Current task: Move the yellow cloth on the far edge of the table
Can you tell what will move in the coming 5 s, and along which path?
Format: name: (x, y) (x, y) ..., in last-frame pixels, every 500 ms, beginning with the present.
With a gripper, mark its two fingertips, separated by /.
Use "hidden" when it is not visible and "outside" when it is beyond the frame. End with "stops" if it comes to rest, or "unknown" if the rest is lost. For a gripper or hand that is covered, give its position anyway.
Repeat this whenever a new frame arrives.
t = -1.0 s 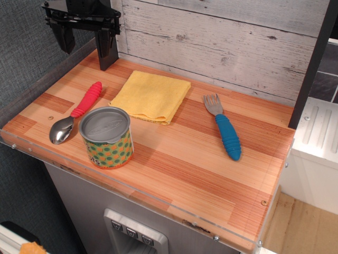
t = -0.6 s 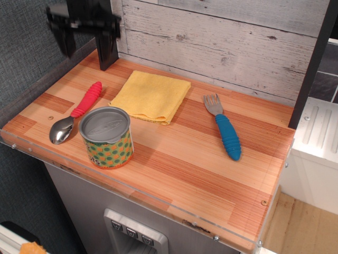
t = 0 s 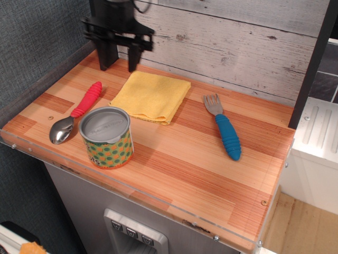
yellow cloth: (151, 97) (151, 97) (151, 97) (151, 97) (153, 97) (156, 99) (161, 107) (165, 116) (172, 124) (177, 132) (180, 143)
black robot gripper: (105, 67)/(132, 72) (130, 77)/(137, 78) (140, 89)/(145, 90) (146, 99)/(151, 100) (148, 100)/(153, 100) (152, 102)/(157, 102) (157, 110)/(162, 109) (162, 117)/(167, 117) (168, 126)/(173, 126) (173, 134)/(179, 133) (176, 145)/(182, 144)

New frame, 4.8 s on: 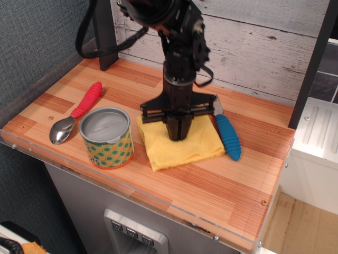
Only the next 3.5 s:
yellow cloth: (180, 139) (181, 150) (182, 162) (181, 169) (173, 175) (168, 179) (175, 177) (181, 176)
green and orange dotted can: (107, 138) (107, 138) (107, 138) (106, 138) (102, 139) (98, 139) stops
black robot gripper: (176, 140)/(182, 140) (176, 152)/(182, 151) (177, 163)/(183, 163) (174, 171)/(182, 171) (162, 176)/(173, 176) (151, 175)/(168, 174) (144, 152)/(176, 150) (139, 133)/(183, 130)

